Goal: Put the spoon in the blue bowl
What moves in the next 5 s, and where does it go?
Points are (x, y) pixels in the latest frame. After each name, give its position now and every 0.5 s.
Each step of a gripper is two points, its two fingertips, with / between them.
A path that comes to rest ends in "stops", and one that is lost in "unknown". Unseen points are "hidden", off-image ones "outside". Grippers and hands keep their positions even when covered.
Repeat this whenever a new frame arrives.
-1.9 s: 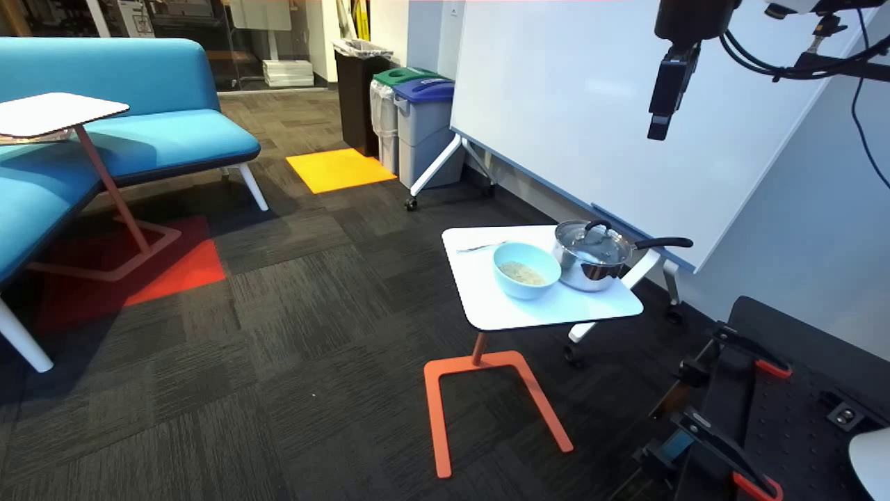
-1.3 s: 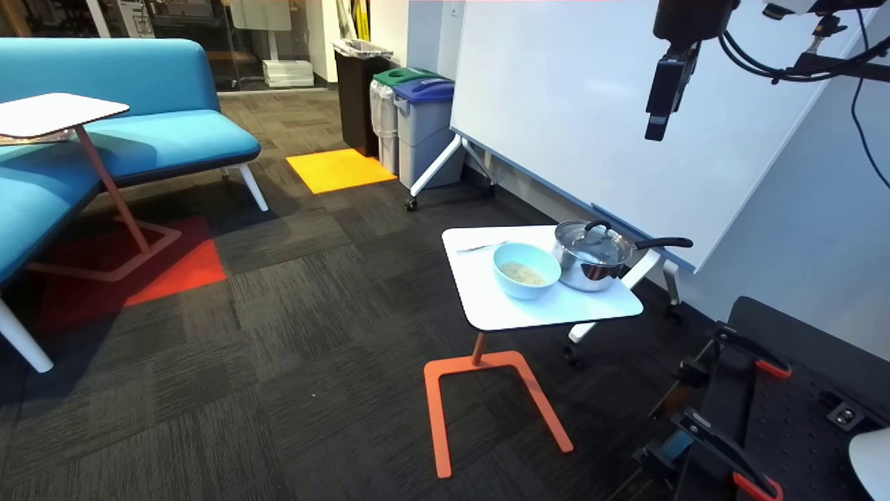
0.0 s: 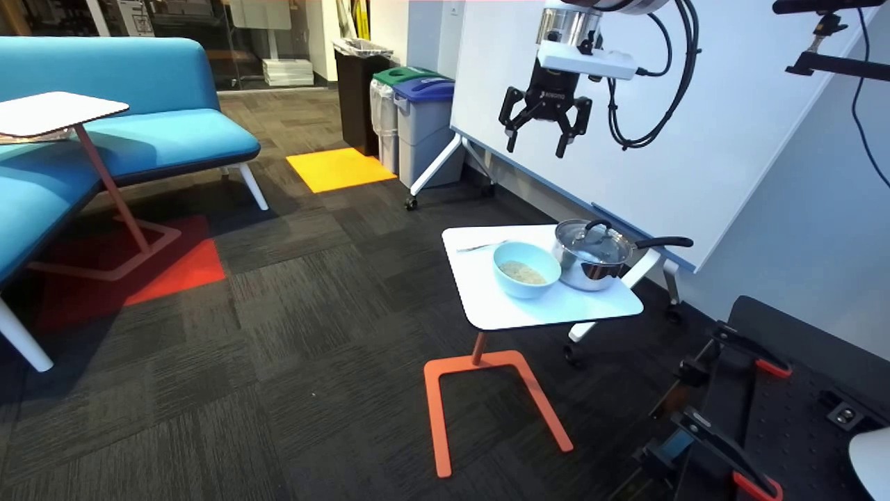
gripper: (555, 156)/(511, 151) (542, 165)/(499, 156) (501, 202)/(468, 186) (487, 225)/(464, 206) (487, 225)/(464, 207) (484, 241)/(466, 221) (480, 252)/(465, 231) (477, 254)/(463, 234) (470, 254)/(463, 243) (467, 249)/(464, 246) (470, 232)/(467, 229)

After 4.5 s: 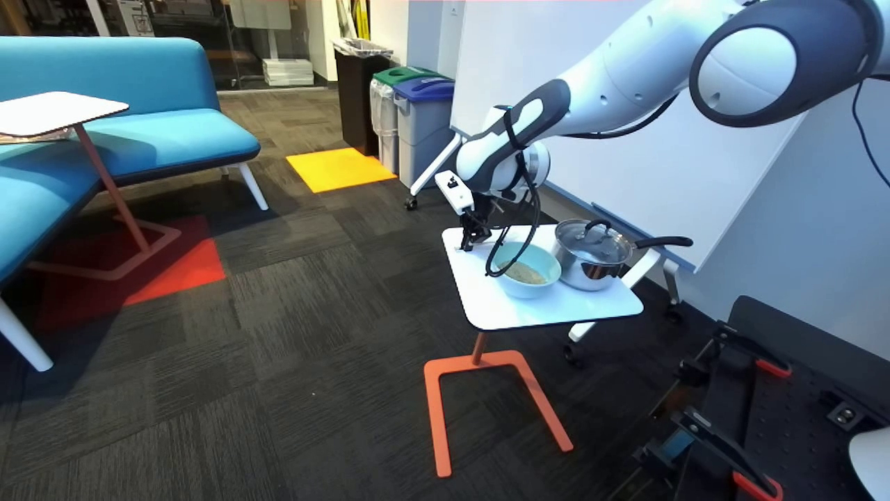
metal spoon: (485, 245) (486, 231) (494, 216) (502, 210) (509, 202) (516, 195) (522, 200) (524, 205) (522, 211) (511, 226) (508, 240)
gripper: (467, 249)/(464, 246) (469, 234)/(466, 231) (477, 216)/(474, 212) (483, 217)/(479, 213) (487, 201)/(484, 197) (501, 179)/(496, 176) (513, 179)/(508, 177) (514, 186)/(509, 184) (515, 191)/(510, 188) (508, 212)/(504, 207) (503, 225)/(499, 220)

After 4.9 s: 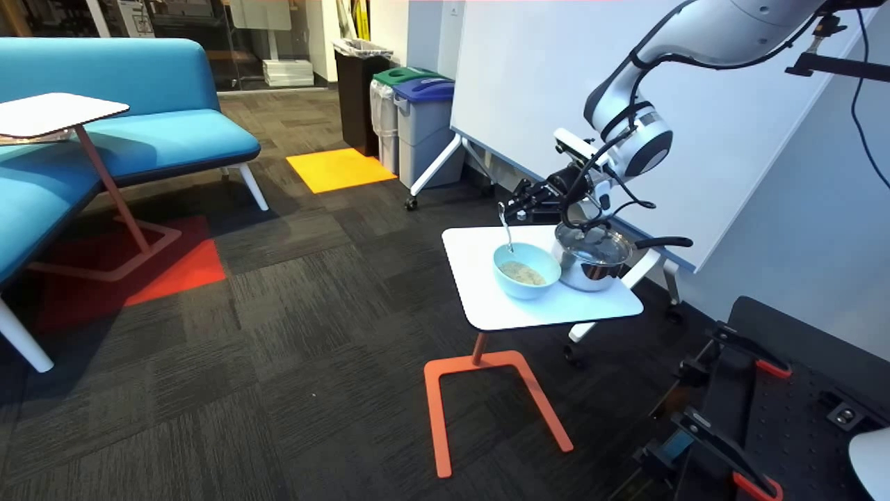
metal spoon: (509, 238) (507, 247) (504, 253) (498, 257) (501, 264) (512, 263) (511, 258) (505, 252) (498, 253) (502, 256) (514, 257)
gripper: (505, 221)/(501, 217) (501, 232)/(497, 228) (496, 238)/(492, 234) (491, 245)/(487, 241) (494, 254)/(490, 249) (507, 253)/(503, 249) (503, 243)/(499, 239) (495, 234)/(492, 230) (487, 240)/(483, 235) (496, 243)/(492, 239) (508, 243)/(505, 239)

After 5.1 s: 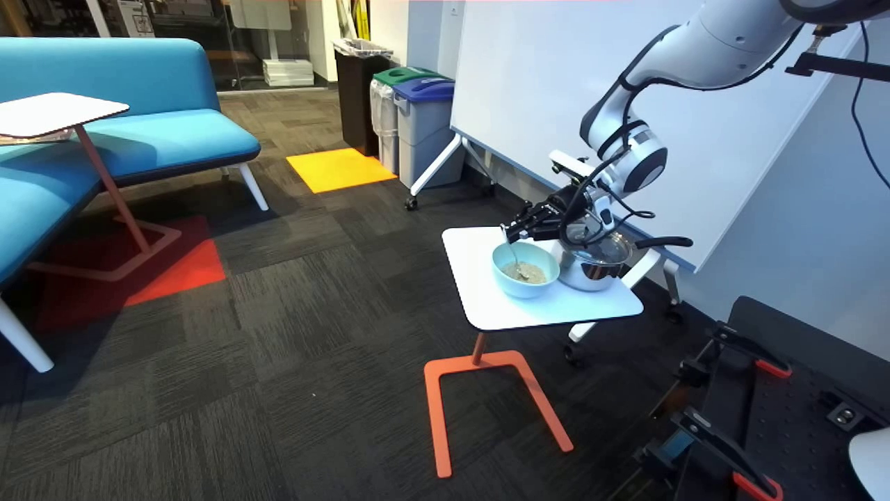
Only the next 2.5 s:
gripper: (508, 242)/(505, 238) (503, 238)/(500, 234) (500, 235)/(496, 231) (498, 246)/(493, 242) (500, 258)/(494, 253) (514, 263)/(494, 246)

